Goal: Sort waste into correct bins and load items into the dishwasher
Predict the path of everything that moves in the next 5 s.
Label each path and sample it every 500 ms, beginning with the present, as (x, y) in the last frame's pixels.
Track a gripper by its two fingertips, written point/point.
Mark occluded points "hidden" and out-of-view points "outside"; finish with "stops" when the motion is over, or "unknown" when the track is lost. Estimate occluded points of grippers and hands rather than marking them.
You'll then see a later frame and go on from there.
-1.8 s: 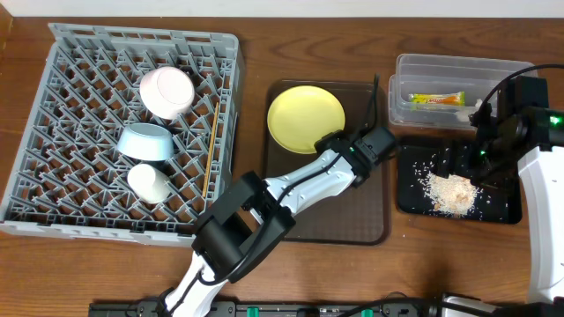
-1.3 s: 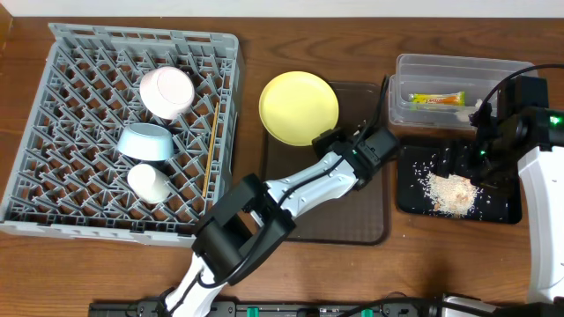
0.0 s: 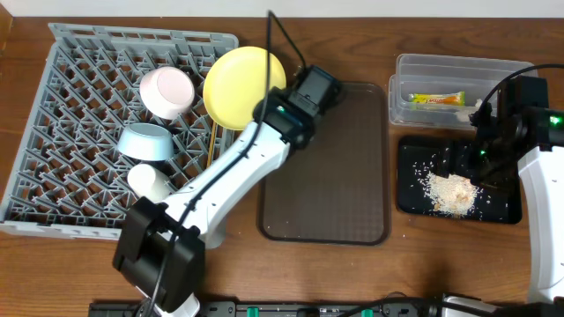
yellow plate: (244, 88) (242, 90) (237, 87) (231, 92) (222, 101) (220, 106) stops
robot's left gripper: (276, 104)/(277, 105) (275, 101)/(277, 102) (270, 95)/(271, 95) (255, 83)/(257, 83) (213, 81)/(215, 81) (185, 84)/(197, 80) (219, 104)/(220, 104) (231, 115)/(232, 114) (231, 115)/(232, 114) (224, 106)/(232, 101) (218, 126)/(220, 126)
robot's right gripper: (435, 170)/(475, 183) (435, 170)/(475, 183) (435, 171)/(475, 184) (435, 171)/(475, 184) (435, 171)/(475, 184) (435, 170)/(476, 183) (424, 131)/(463, 145) (423, 130)/(461, 144) (423, 132)/(461, 146) (416, 107)/(455, 115) (400, 117)/(438, 119)

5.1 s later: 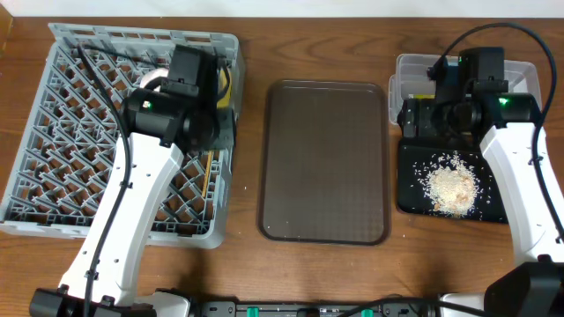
robot's left gripper: (215, 139)/(216, 139) (209, 159)/(211, 159) (209, 160)/(210, 159) (183, 156)/(222, 151) (160, 191)/(205, 186) (150, 203)/(199, 198) stops
robot's right gripper: (400, 121)/(438, 123) (401, 131)/(439, 134) (400, 132)/(439, 135) (401, 135)/(445, 139) (417, 170)/(467, 170) (422, 216)/(473, 218) (423, 216)/(475, 218) (428, 183)/(483, 180) (428, 173)/(482, 174) (425, 180)/(475, 182) (425, 180)/(475, 182)

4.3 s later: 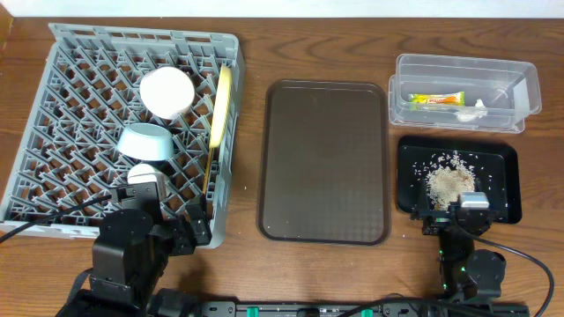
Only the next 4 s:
robot's left gripper: (149, 203)/(201, 199) (149, 203)/(201, 199) (149, 203)/(201, 199) (145, 207)/(197, 201) (151, 194)/(197, 186) (146, 177)/(189, 168) (156, 183)/(200, 177) stops

